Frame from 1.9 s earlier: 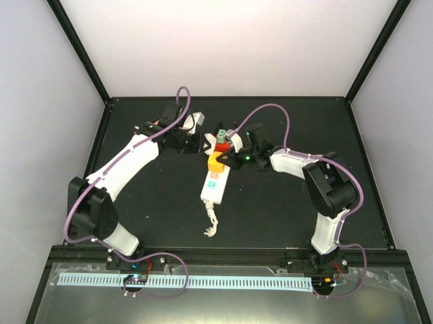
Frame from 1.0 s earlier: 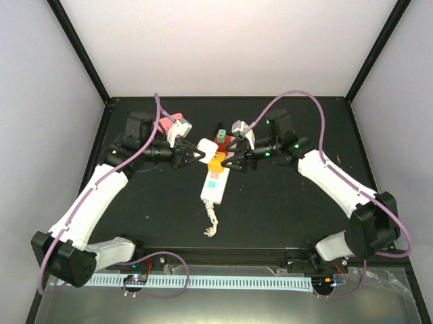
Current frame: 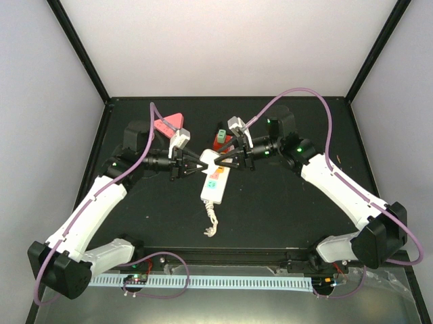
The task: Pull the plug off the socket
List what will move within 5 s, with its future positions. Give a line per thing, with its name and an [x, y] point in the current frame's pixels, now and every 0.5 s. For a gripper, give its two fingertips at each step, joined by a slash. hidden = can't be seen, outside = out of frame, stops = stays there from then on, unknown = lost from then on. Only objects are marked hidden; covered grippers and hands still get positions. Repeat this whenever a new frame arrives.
white square plug: [210, 161] [210, 163] [210, 164] [206, 158] [204, 152] [204, 147] [206, 148] [207, 150] [209, 154] [213, 158] [213, 158]
robot's left gripper: [207, 162]/[207, 166] [204, 163]/[205, 168] [205, 163]/[205, 166] [198, 153]/[199, 155] [196, 144]/[198, 146] [198, 146]/[200, 148] [201, 149]/[202, 151] [202, 150]/[204, 152] [205, 154]/[206, 156] stops
robot's right gripper: [215, 162]/[215, 155] [215, 161]/[215, 158] [215, 162]/[215, 159] [224, 152]/[225, 142] [217, 160]/[218, 154] [214, 159]/[215, 154] [214, 159]/[215, 154] [214, 160]/[215, 156] [213, 161]/[214, 157] [210, 162]/[210, 156] [217, 159]/[218, 154]

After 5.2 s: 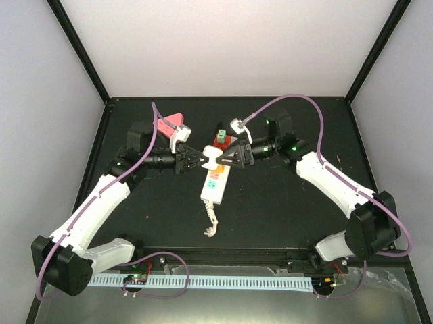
white square plug: [212, 157] [212, 157] [212, 158] [201, 157] [182, 151] [158, 144] [150, 151] [144, 158] [144, 160] [145, 162] hidden
robot's left gripper: [206, 157]/[208, 159] [206, 156]/[207, 158] [207, 157]/[208, 159] [206, 164]/[207, 166] [183, 151]/[186, 152] [157, 143]/[161, 145] [142, 151]/[145, 151] [139, 158]/[142, 157] [135, 160]/[146, 159] [150, 140]/[166, 147] [187, 148]/[203, 163]
robot's right gripper: [217, 161]/[218, 156] [216, 161]/[216, 158] [213, 161]/[213, 159] [216, 155]/[216, 147] [235, 130]/[246, 116] [246, 132]/[261, 120] [246, 145]/[259, 134] [244, 147]/[256, 137] [244, 150]/[254, 139] stops

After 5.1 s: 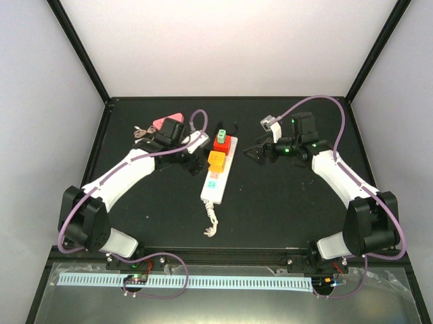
yellow cube adapter: [216, 161] [216, 161] [215, 163] [214, 169] [213, 174] [212, 175] [212, 175] [212, 175] [210, 177] stops
white power strip: [219, 169] [219, 169] [218, 170] [216, 176] [215, 180] [214, 182] [214, 182] [214, 182] [211, 184] stops
red cube adapter: [222, 144] [222, 144] [225, 145] [226, 154] [226, 159] [227, 161] [226, 160] [225, 160] [223, 161] stops
small green plug: [221, 136] [221, 136] [224, 137] [225, 145] [226, 151] [227, 152] [226, 152] [226, 152] [223, 152] stops
robot's left gripper: [192, 150]/[209, 166] [203, 155]/[223, 166] [210, 153]/[225, 161] [210, 157]/[223, 166] [209, 164]/[221, 175] [209, 165]/[221, 176] [209, 165]/[221, 176] [209, 165]/[221, 176] [207, 166]/[218, 177] [205, 167]/[216, 177] [203, 166]/[215, 177]
robot's right gripper: [244, 153]/[256, 141] [246, 151]/[259, 141] [248, 150]/[261, 139] [250, 164]/[263, 155] [230, 172]/[244, 157] [227, 170]/[241, 156] [224, 166]/[236, 153] [224, 166]/[234, 156] [222, 167]/[232, 157] stops

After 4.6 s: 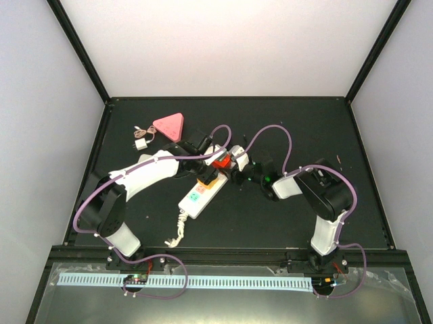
yellow cube adapter: [208, 177] [207, 176] [205, 174] [195, 169] [182, 163] [171, 157] [168, 156] [163, 155] stops
white power strip: [209, 185] [209, 184] [210, 183] [210, 183] [210, 182] [210, 182] [210, 183] [209, 184] [208, 186] [206, 192] [205, 196]
red cube adapter: [221, 161] [221, 161] [221, 161] [221, 161] [221, 161] [221, 161] [221, 161] [221, 162] [219, 163] [214, 166] [208, 169]
small green plug: [221, 153] [221, 153] [221, 152] [221, 152] [221, 152] [221, 152] [221, 152] [221, 153] [219, 154] [213, 158] [207, 162]
black power adapter: hidden hidden hidden hidden hidden [210, 157] [209, 158] [209, 159] [207, 161] [201, 166] [194, 170]
robot's left gripper: [204, 167]/[216, 177] [203, 165]/[215, 176] [201, 164]/[213, 176] [202, 158]/[214, 170] [167, 147]/[180, 153] [165, 150]/[175, 152] [164, 149]/[173, 149] [156, 146]/[171, 149] [160, 131]/[171, 146] [183, 146]/[181, 168] [192, 160]/[187, 177]
robot's right gripper: [221, 168]/[230, 158] [220, 168]/[229, 157] [219, 167]/[228, 156] [221, 167]/[231, 156] [221, 167]/[231, 156] [221, 167]/[231, 156] [221, 167]/[230, 157] [221, 168]/[230, 157] [219, 170]/[226, 159] [214, 174]/[219, 161] [211, 177]/[214, 163]

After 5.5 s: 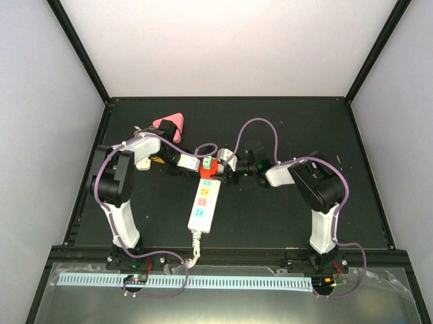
black power adapter: [194, 170] [194, 170] [194, 170] [194, 170] [184, 168] [169, 168] [163, 169] stops
robot's left gripper: [194, 164]/[189, 178] [193, 166]/[190, 178] [192, 167]/[190, 175] [190, 167]/[188, 175] [180, 163]/[178, 171] [165, 164]/[164, 172] [153, 164]/[154, 173] [162, 152]/[163, 170] [191, 143]/[189, 164] [207, 151]/[203, 170] [210, 158]/[208, 168]

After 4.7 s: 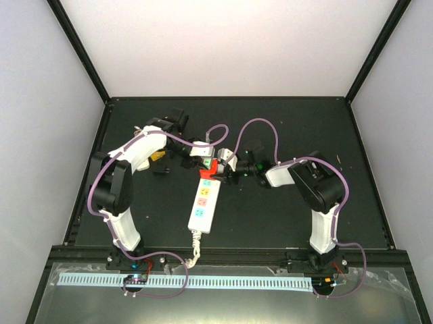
small green plug: [207, 162] [207, 162] [206, 161] [206, 161] [206, 161] [206, 162] [206, 162] [207, 161] [205, 159] [179, 163] [153, 179]
robot's left gripper: [210, 157]/[207, 169] [209, 158]/[207, 167] [209, 157]/[207, 167] [209, 158]/[207, 168] [209, 158]/[207, 168] [209, 158]/[207, 168] [208, 158]/[206, 169] [212, 153]/[209, 163] [211, 155]/[208, 165] [177, 153]/[177, 164] [149, 180]/[150, 189]

